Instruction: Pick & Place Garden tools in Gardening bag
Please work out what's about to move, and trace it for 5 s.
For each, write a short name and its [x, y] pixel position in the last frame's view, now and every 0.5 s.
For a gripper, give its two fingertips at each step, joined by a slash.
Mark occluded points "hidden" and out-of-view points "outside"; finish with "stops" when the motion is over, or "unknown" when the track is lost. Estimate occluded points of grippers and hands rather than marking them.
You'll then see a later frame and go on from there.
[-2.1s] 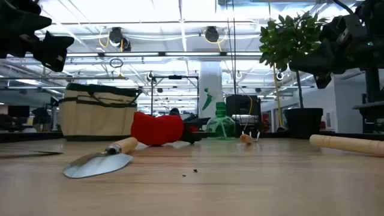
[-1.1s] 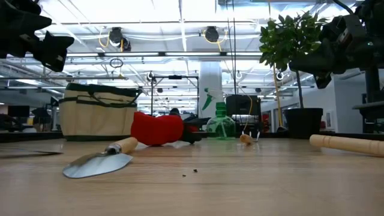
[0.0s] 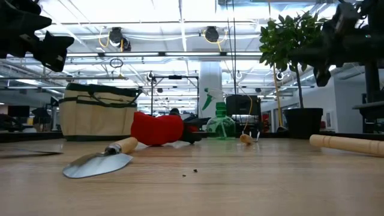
robot's left gripper: [73, 40]/[49, 22] [83, 40]/[67, 25] [89, 19]/outside [127, 19]/[130, 4] [175, 28]/[182, 10] [178, 53]/[197, 26] [175, 80]/[200, 68] [162, 111]/[188, 107] [159, 122]/[182, 121] [143, 131]/[165, 136] [142, 137]/[155, 140]

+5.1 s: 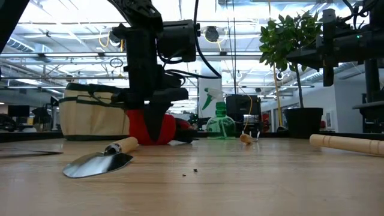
red and black gloves: [158, 127] [139, 78] [122, 45] [109, 66] [104, 76] [105, 83] [106, 90] [107, 98] stops
robot's left gripper: [144, 138]/[152, 139] [167, 69]/[170, 68] [112, 53]/[114, 54] [101, 74]/[104, 75] [103, 87]/[106, 88] [100, 90]/[103, 91] [96, 90]/[105, 92] [94, 90]/[106, 92] [118, 60]/[129, 50] [163, 33]/[172, 16] [147, 33]/[155, 17]
robot's right gripper: [285, 59]/[285, 59] [285, 59]/[285, 59] [285, 59]/[285, 59] [285, 59]/[285, 59] [285, 59]/[285, 59] [285, 59]/[285, 59] [285, 59]/[285, 59] [285, 59]/[285, 59] [285, 57]/[285, 57] [285, 46]/[285, 46] [258, 27]/[258, 28]

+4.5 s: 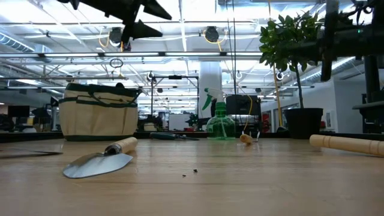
green spray bottle: [220, 118] [220, 118] [220, 118] [220, 118] [220, 118] [220, 118] [219, 117] [217, 104] [208, 50] [200, 35] [192, 30]
robot's left gripper: [163, 33]/[172, 16] [147, 33]/[155, 17] [126, 31]/[133, 15] [126, 32]/[133, 15] [126, 32]/[133, 16] [126, 32]/[133, 16] [126, 32]/[133, 14] [134, 32]/[140, 14] [168, 33]/[175, 14] [185, 21]/[195, 4] [198, 26]/[211, 12]
robot's right gripper: [285, 46]/[285, 46] [258, 27]/[258, 28] [233, 61]/[236, 61] [220, 78]/[227, 79] [215, 95]/[222, 96] [216, 94]/[221, 95] [220, 97]/[221, 97] [216, 83]/[218, 83] [221, 23]/[222, 25] [217, 8]/[218, 11] [212, 4]/[212, 7]

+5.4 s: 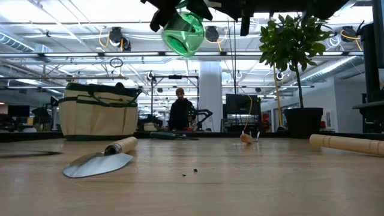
green spray bottle: [185, 28] [184, 27] [166, 26] [104, 91] [148, 121] [197, 129] stops
robot's left gripper: [197, 30]/[212, 18] [197, 27]/[209, 19] [176, 25]/[188, 20] [112, 24]/[123, 25] [109, 23]/[113, 23] [110, 23]/[115, 22] [110, 22]/[115, 21] [110, 22]/[115, 21] [110, 22]/[115, 22] [106, 25]/[110, 23] [91, 30]/[95, 27]
robot's right gripper: outside/[206, 3] outside/[206, 4] outside/[208, 6] outside/[209, 12] [206, 2]/[209, 14] [206, 4]/[209, 16] [206, 6]/[209, 18] [206, 6]/[208, 18] [206, 5]/[208, 17] outside/[206, 5] outside/[211, 5]

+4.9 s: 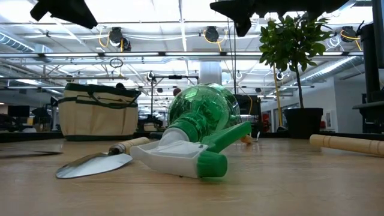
green spray bottle: [196, 130] [196, 130] [196, 130] [196, 130] [196, 130] [196, 130] [216, 128] [222, 128] [226, 128] [213, 103] [187, 60]
robot's left gripper: [94, 28]/[97, 26] [83, 37]/[86, 33] [76, 31]/[78, 27] [74, 28]/[75, 24] [74, 28]/[75, 24] [74, 28]/[75, 24] [73, 28]/[75, 24] [73, 28]/[75, 24] [73, 28]/[75, 24] [73, 28]/[74, 24] [70, 32]/[71, 28]
robot's right gripper: outside/[209, 4] outside/[198, 0] outside/[181, 6] [199, 61]/[172, 60] [174, 85]/[149, 76] [198, 129]/[169, 118] [195, 142]/[170, 131] [217, 159]/[193, 149] [220, 168]/[202, 161] [187, 136]/[174, 130] [140, 57]/[136, 58]

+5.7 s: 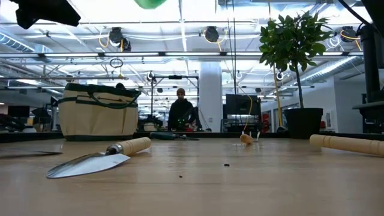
green spray bottle: [151, 0] [150, 0] [152, 0] [158, 0] [158, 0] [160, 2] [165, 5] [171, 8] [172, 11] [173, 14] [174, 16]
robot's left gripper: [80, 24]/[82, 19] [99, 14]/[101, 6] [122, 19]/[129, 4] [131, 4]/outside outside outside outside outside outside outside outside

